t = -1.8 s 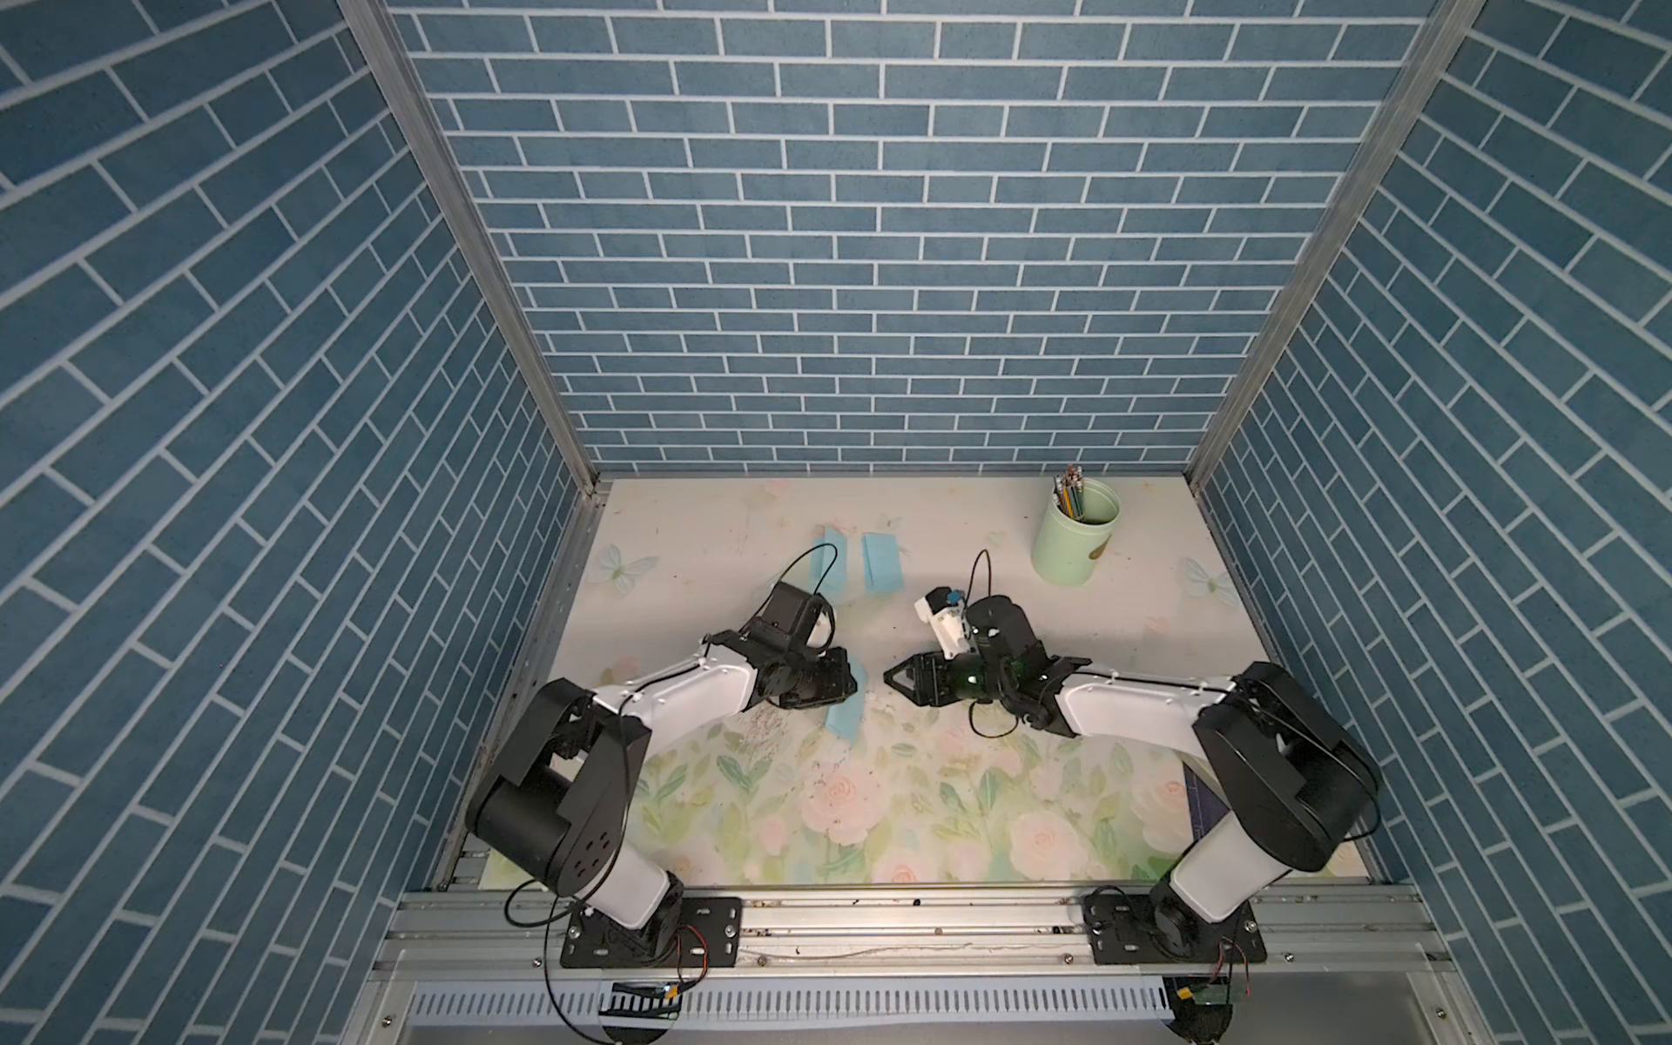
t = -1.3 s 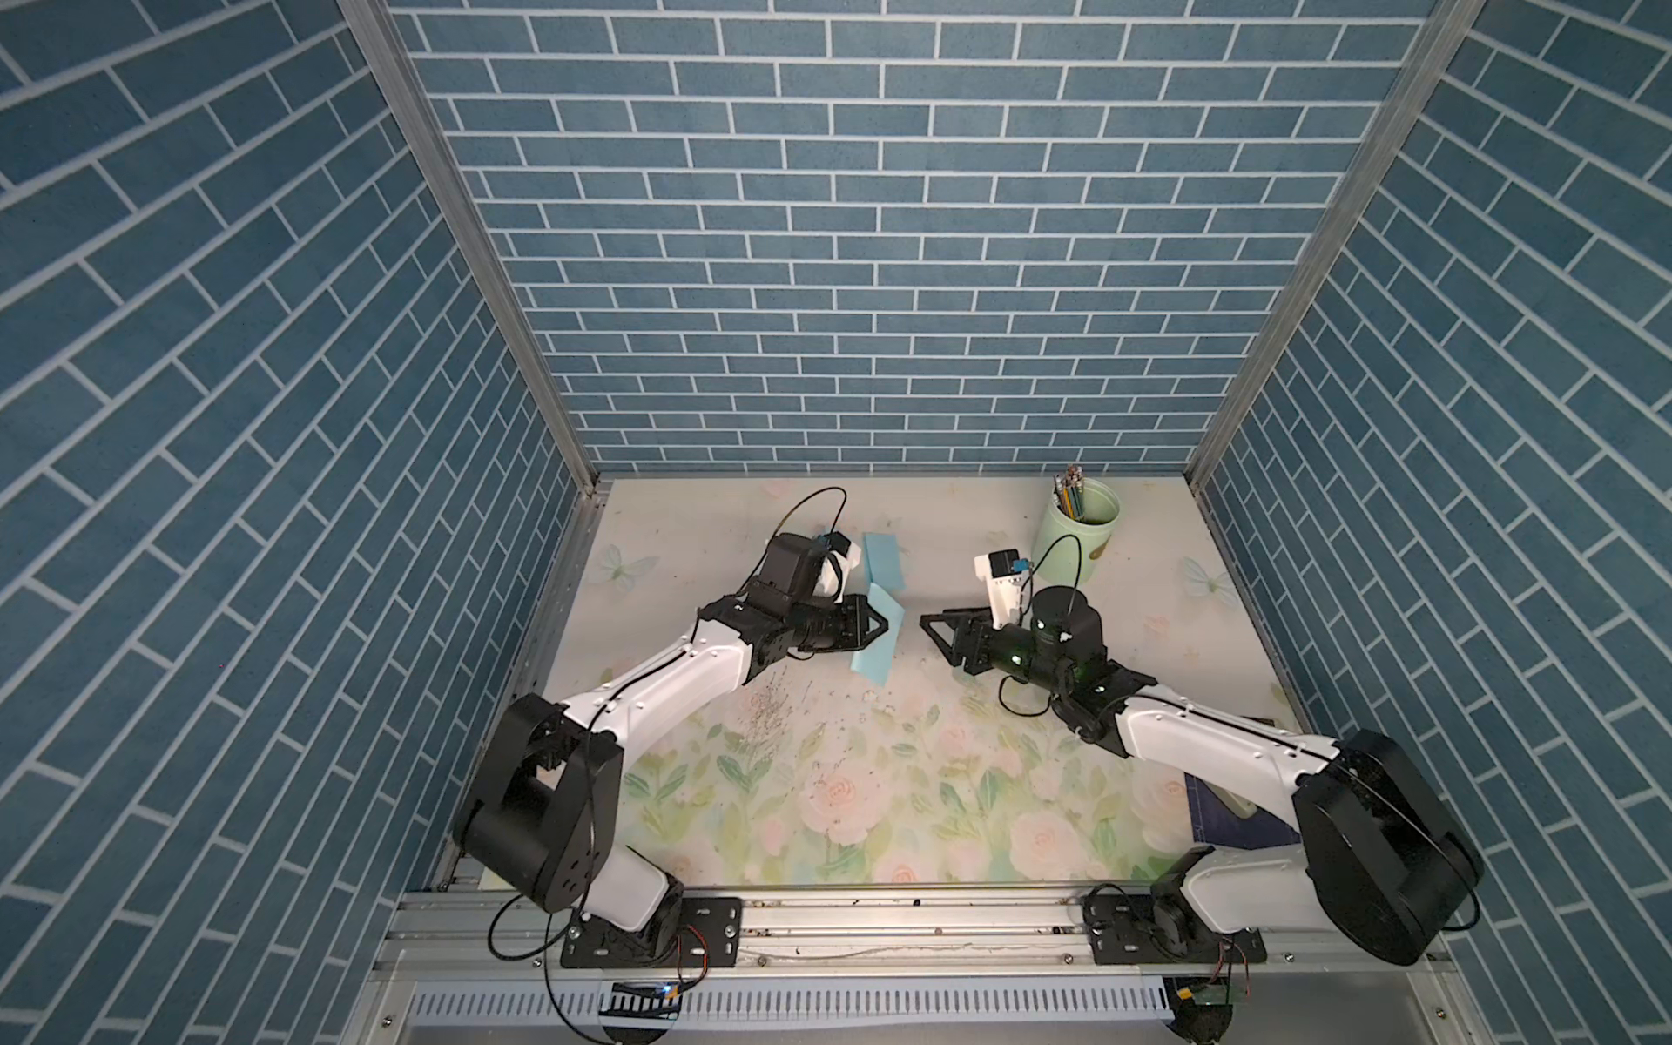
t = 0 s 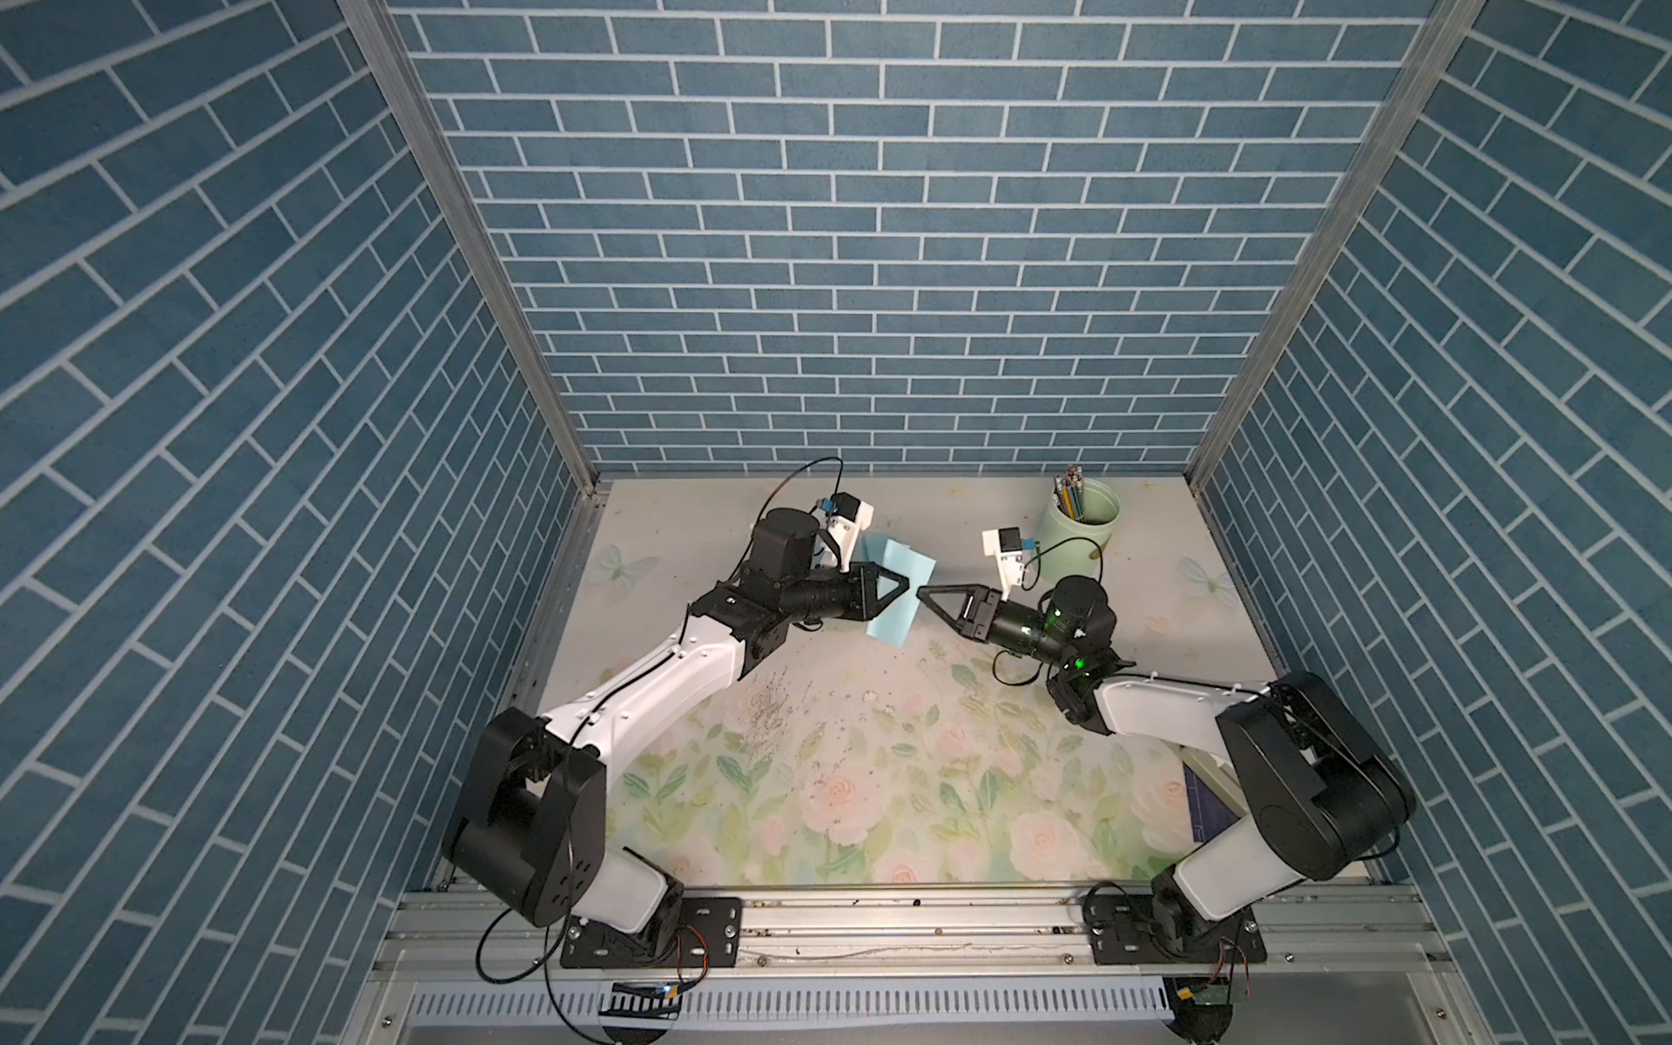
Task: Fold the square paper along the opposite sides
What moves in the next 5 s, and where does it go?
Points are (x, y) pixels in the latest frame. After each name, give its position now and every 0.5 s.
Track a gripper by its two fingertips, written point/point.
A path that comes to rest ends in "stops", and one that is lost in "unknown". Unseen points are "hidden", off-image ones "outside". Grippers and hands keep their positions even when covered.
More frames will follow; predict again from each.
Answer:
light blue square paper: (901, 596) (891, 585) (886, 570) (887, 570) (880, 570) (883, 567) (882, 570) (907, 554) (926, 538) (907, 542) (898, 545)
robot's left gripper: (902, 583)/(908, 583) (849, 550)/(887, 549) (851, 561)/(883, 563) (847, 553)/(875, 559) (853, 556)/(871, 560) (855, 564)/(858, 564) (857, 566)/(857, 566) (893, 549)/(894, 550) (891, 537)/(892, 537) stops
robot's right gripper: (918, 592)/(918, 592) (916, 577)/(916, 577) (909, 574)/(909, 574) (917, 565)/(917, 565) (923, 559)/(923, 559) (930, 559)/(930, 558) (928, 564)/(928, 564) (940, 563)/(949, 560) (936, 552)/(949, 550) (938, 554)/(948, 550) (914, 558)/(922, 546)

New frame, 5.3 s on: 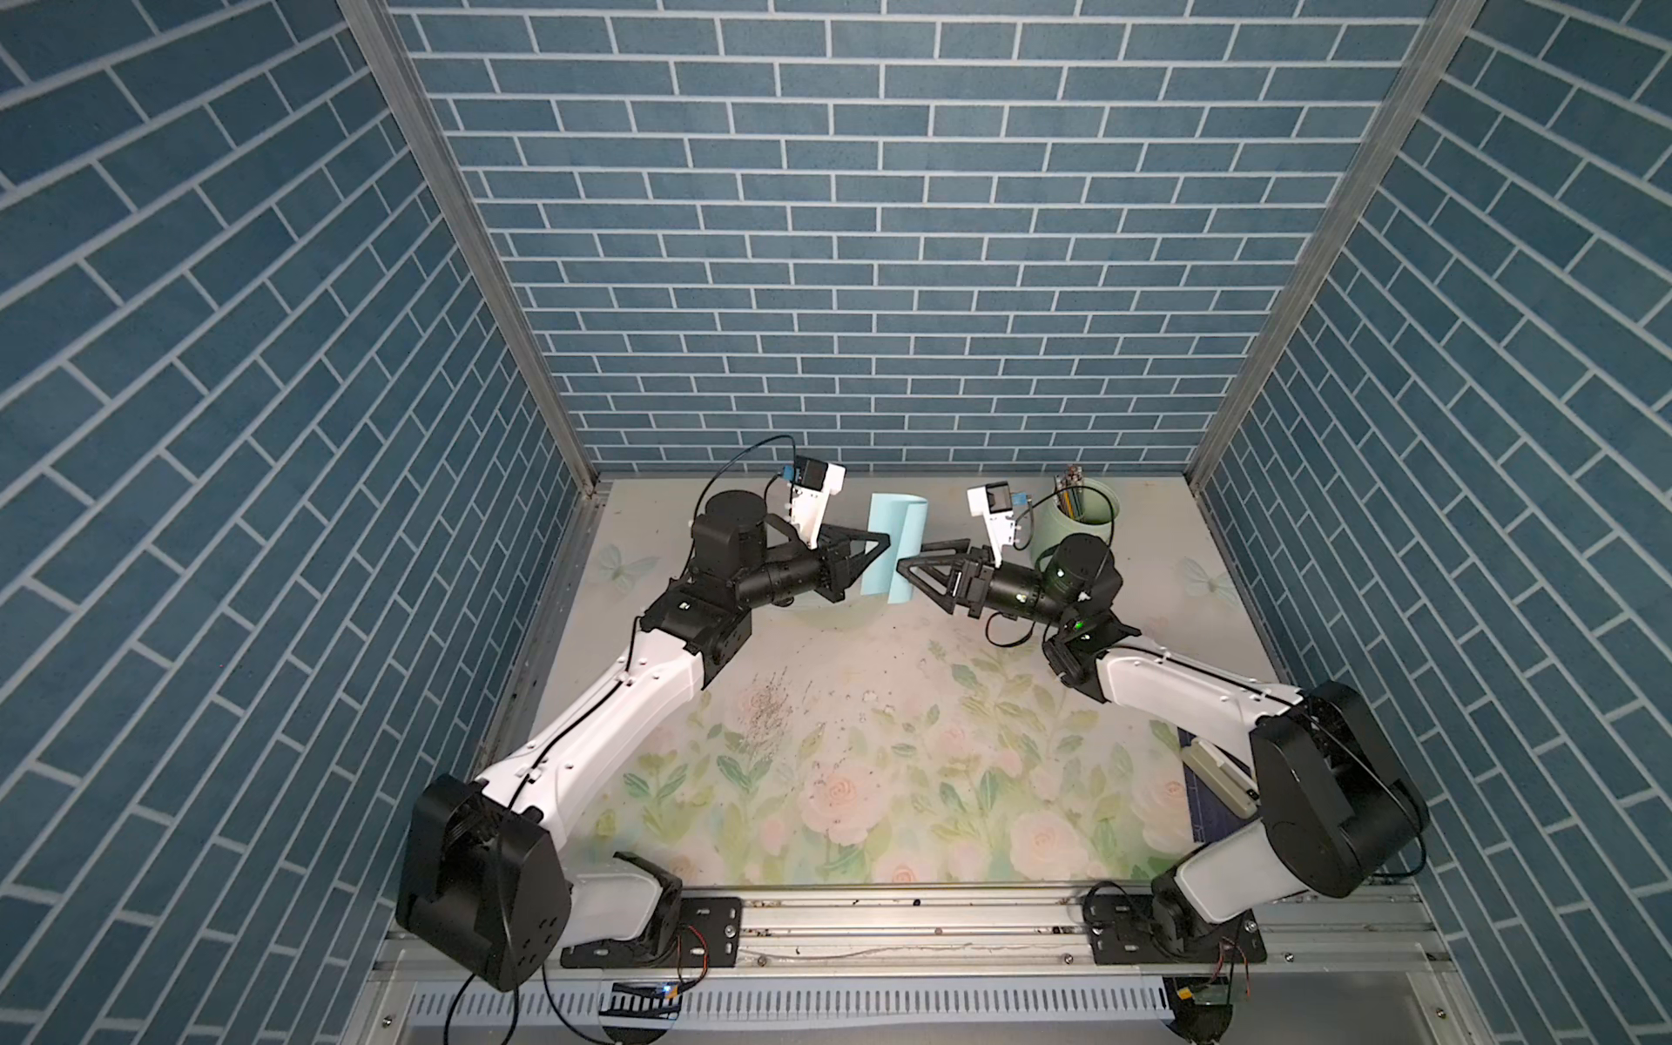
robot's right gripper: (898, 564)/(904, 552) (888, 568)/(887, 552) (886, 573)/(882, 560) (884, 573)/(880, 563) (889, 577)/(884, 568) (901, 582)/(890, 564) (910, 588)/(898, 568) (897, 589)/(884, 567) (885, 586)/(874, 570) (881, 585)/(876, 579) (879, 584)/(879, 584)

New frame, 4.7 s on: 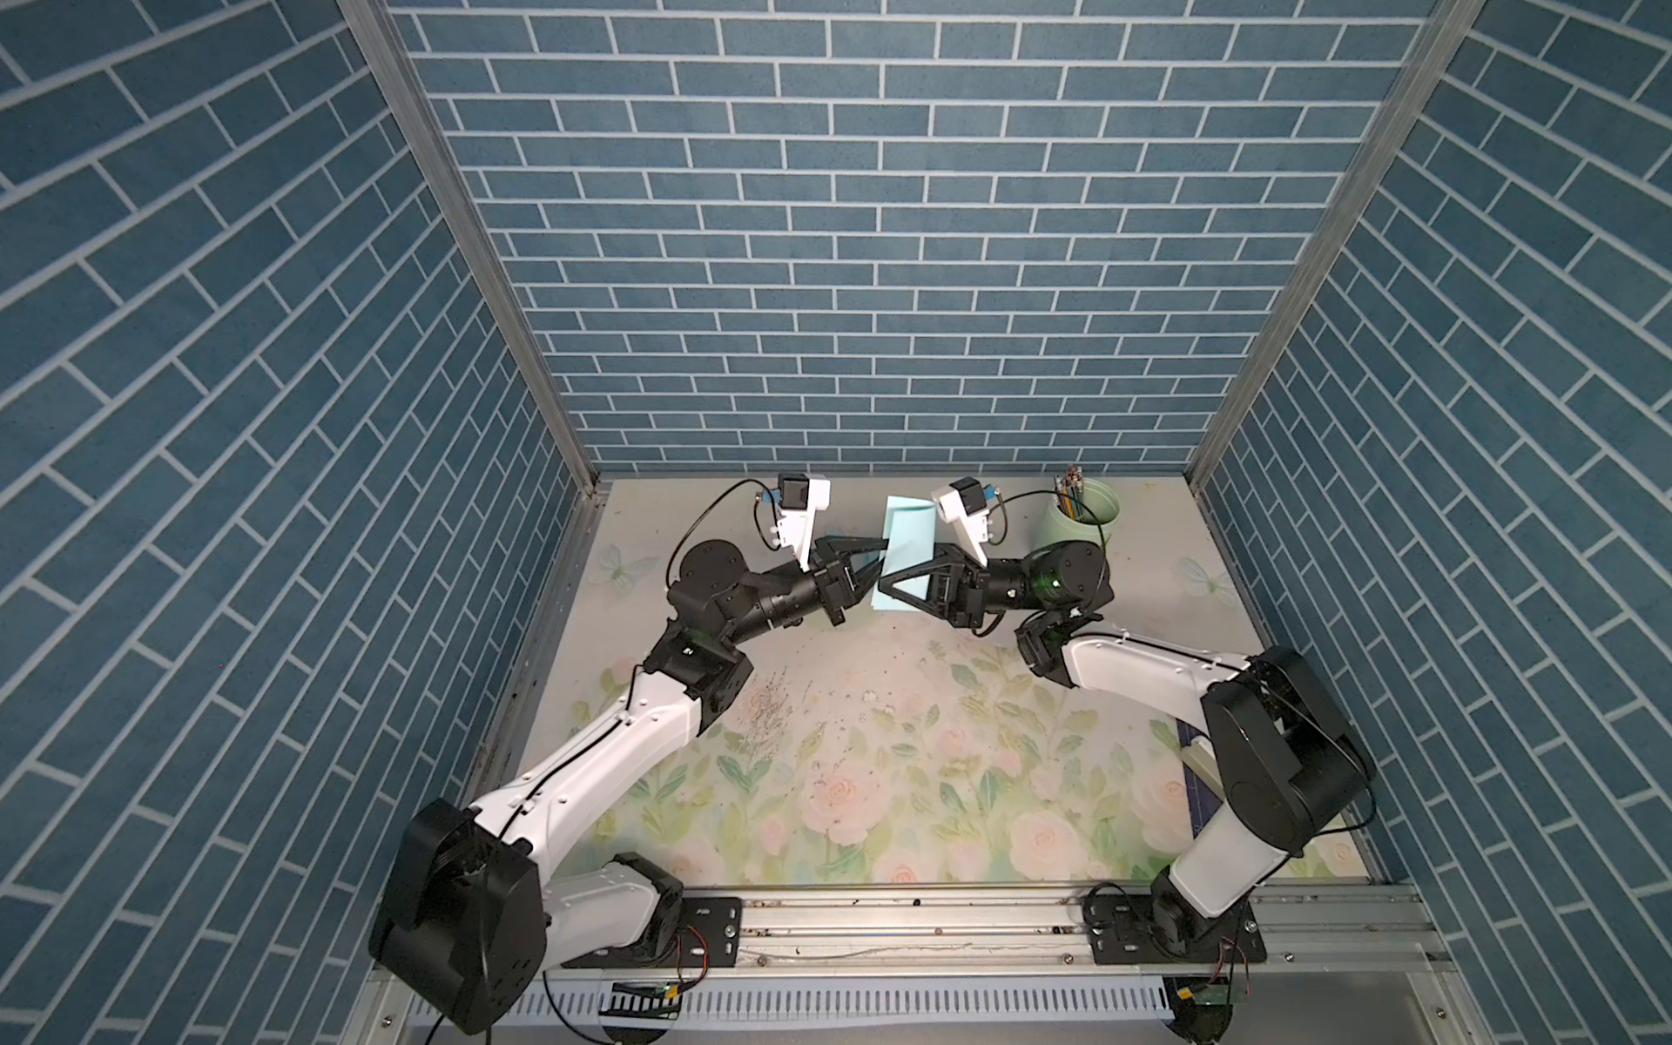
robot's left gripper: (901, 545)/(902, 546) (868, 529)/(890, 543) (878, 535)/(909, 572) (850, 510)/(894, 568) (892, 539)/(908, 556) (898, 542)/(898, 542) (893, 550)/(894, 551) (894, 564)/(895, 564) (893, 565)/(894, 566) (892, 567)/(893, 567) (894, 548)/(894, 549)
robot's right gripper: (879, 584)/(878, 582) (881, 584)/(881, 583) (881, 585)/(881, 584) (881, 585)/(880, 585) (876, 583)/(876, 583) (875, 584)/(874, 584) (896, 575)/(886, 563) (898, 553)/(897, 551) (905, 552)/(896, 540) (905, 533)/(903, 531) (901, 567)/(895, 559)

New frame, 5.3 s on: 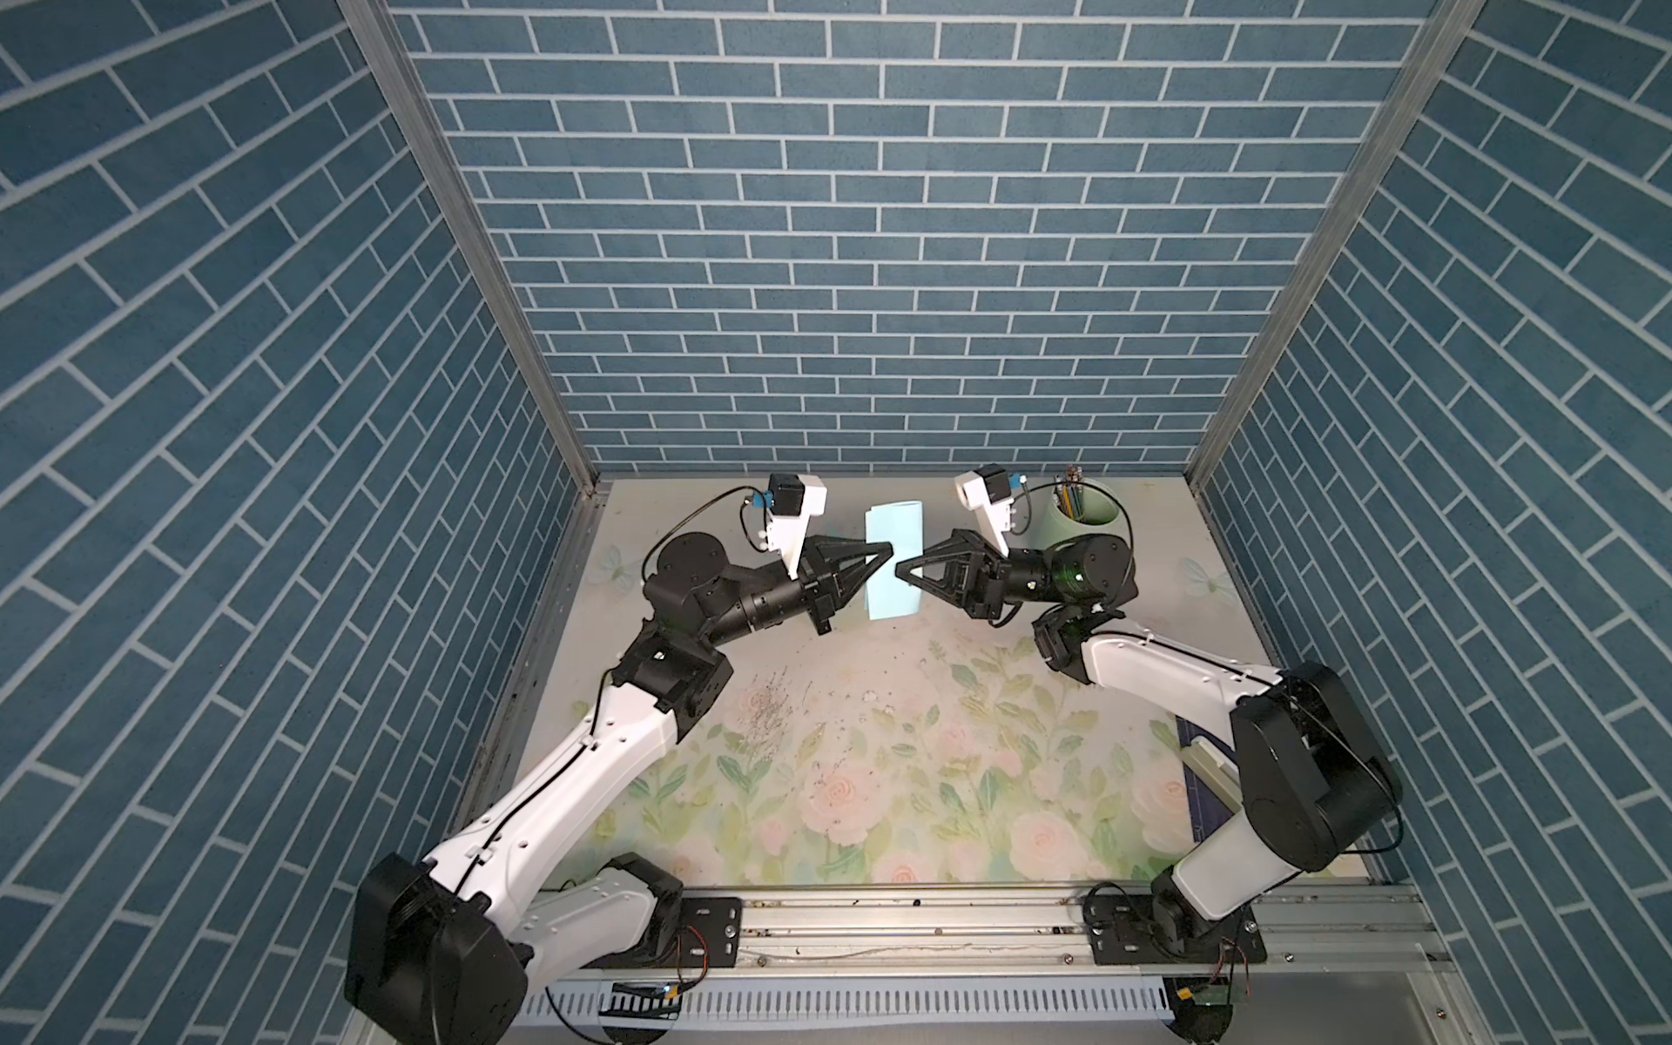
light blue square paper: (894, 559) (880, 551) (882, 563) (883, 576) (883, 599) (883, 688) (883, 729) stops
robot's left gripper: (888, 546)/(889, 547) (876, 538)/(876, 539) (876, 545)/(876, 546) (879, 563)/(879, 564) (880, 578)/(880, 579) (885, 704)/(886, 704) (891, 721)/(891, 721) (888, 718)/(893, 719) (886, 715)/(887, 715) stops
robot's right gripper: (899, 566)/(898, 566) (900, 592)/(896, 586) (900, 599)/(900, 599) (905, 572)/(894, 557) (912, 556)/(908, 550) (928, 684)/(932, 680) (896, 734)/(896, 734) (890, 733)/(890, 733) (890, 733)/(890, 733) (877, 735)/(877, 735) (866, 753)/(866, 753)

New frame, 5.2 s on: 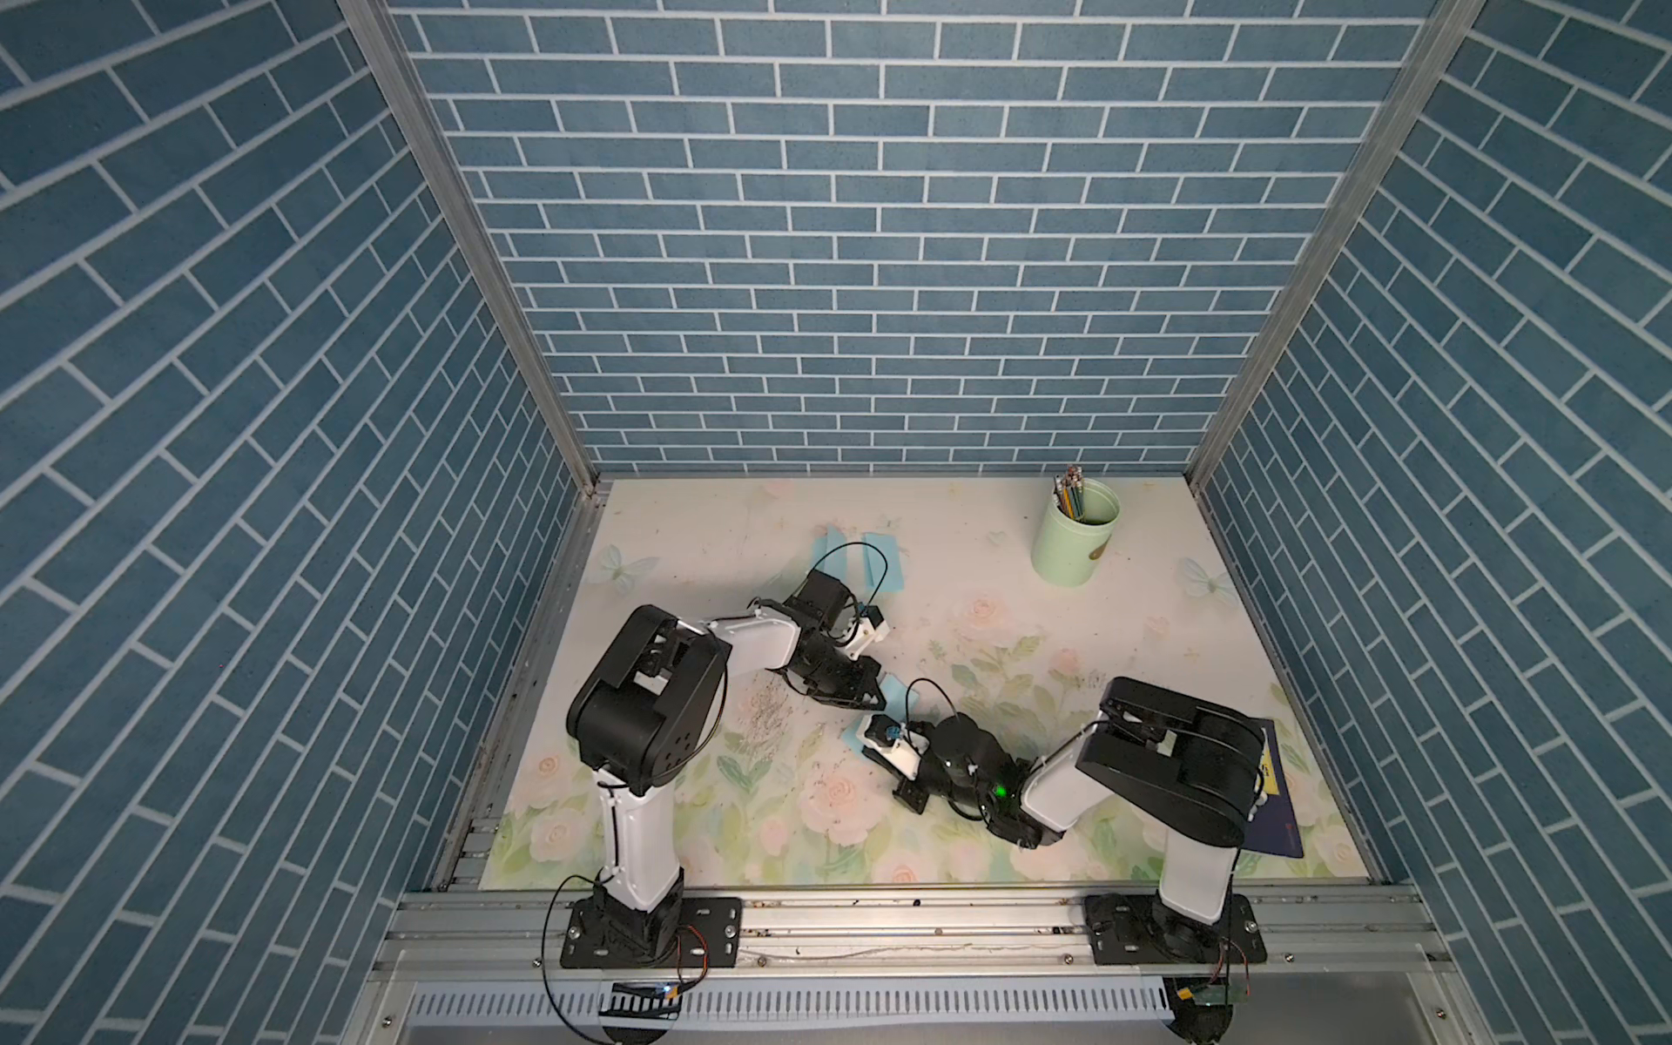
robot's right gripper: (866, 757)/(866, 757) (904, 728)/(905, 728) (886, 698)/(887, 697) (898, 683)/(898, 683) (899, 681)/(899, 680) (888, 678)/(889, 678) (888, 679)/(888, 679) (901, 680)/(901, 680) (873, 705)/(873, 705) stops

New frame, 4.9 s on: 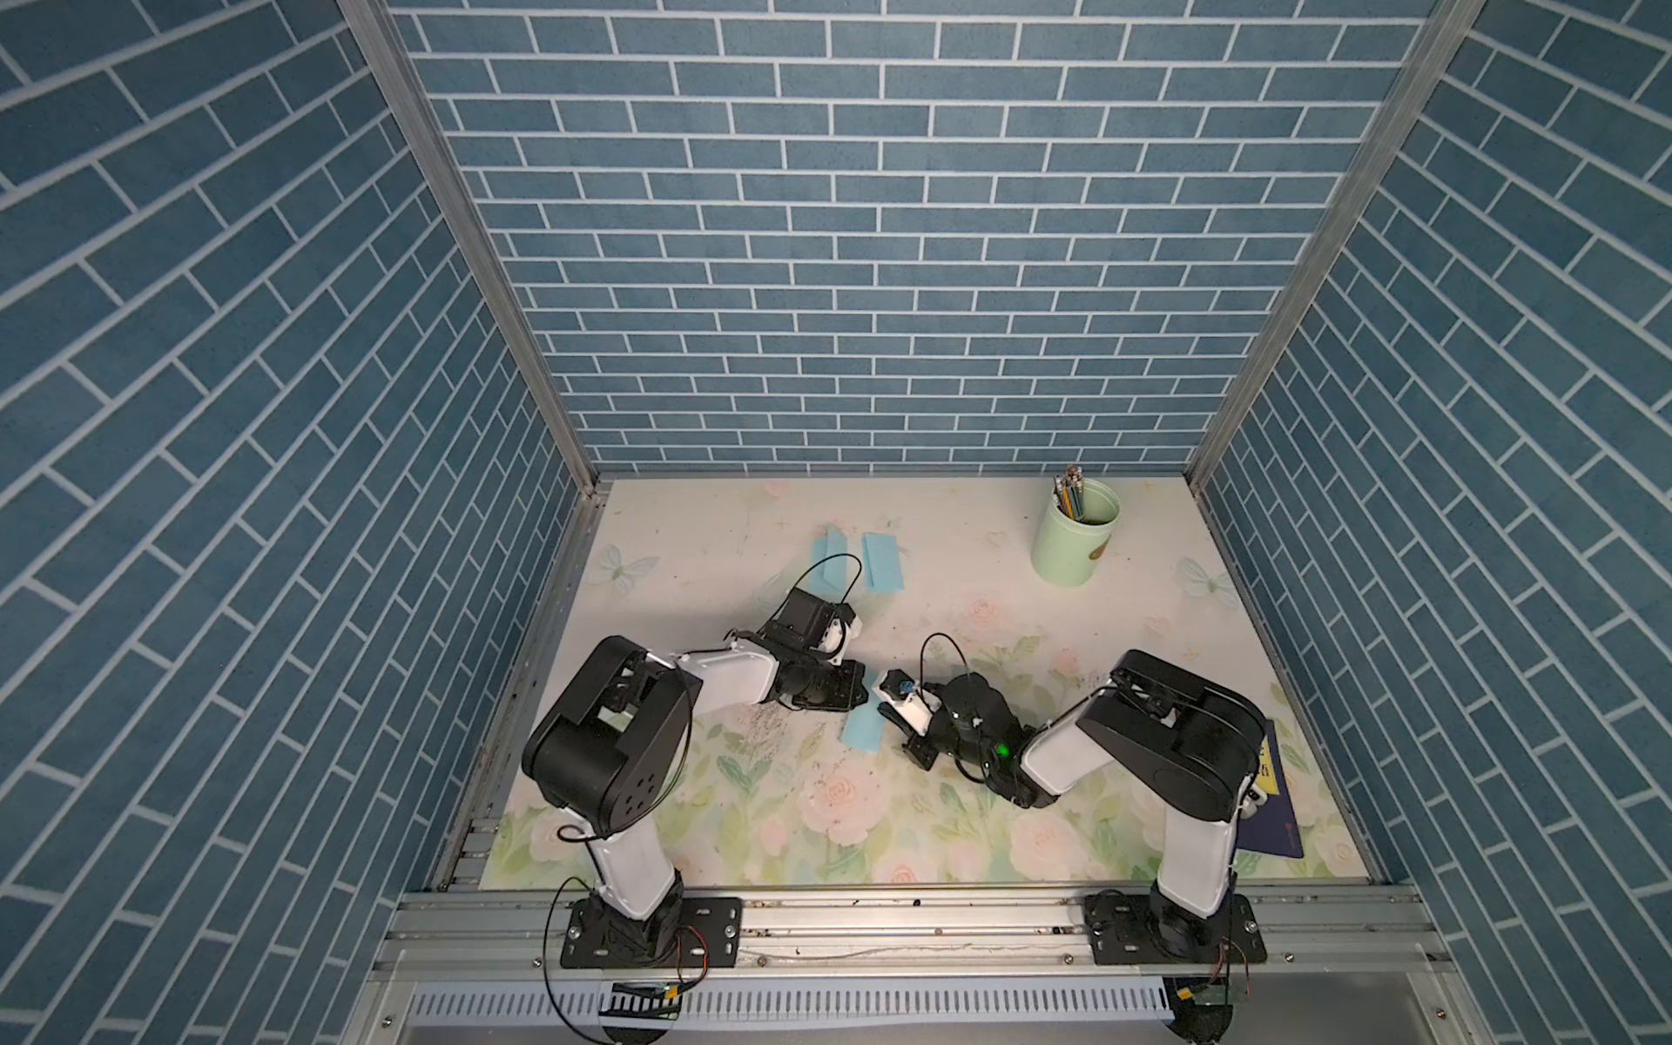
light blue square paper: (865, 713) (867, 711) (867, 711) (864, 714) (862, 716) (858, 692) (803, 563) (790, 583) (777, 568) stops
robot's left gripper: (864, 699)/(865, 699) (864, 699)/(865, 699) (864, 699)/(865, 699) (860, 702)/(860, 702) (859, 704)/(860, 704) (858, 704)/(858, 704) (806, 543)/(807, 543) (787, 578)/(788, 577) (771, 556)/(776, 556) (740, 552)/(790, 549) (687, 513)/(748, 504)
robot's right gripper: (879, 713)/(879, 712) (870, 734)/(870, 734) (863, 762)/(863, 762) (899, 709)/(899, 709) (877, 683)/(877, 682) (891, 668)/(891, 668) (938, 638)/(938, 638) (930, 636)/(930, 636) (925, 642)/(925, 642) (923, 642)/(923, 642) (999, 587)/(1054, 573)

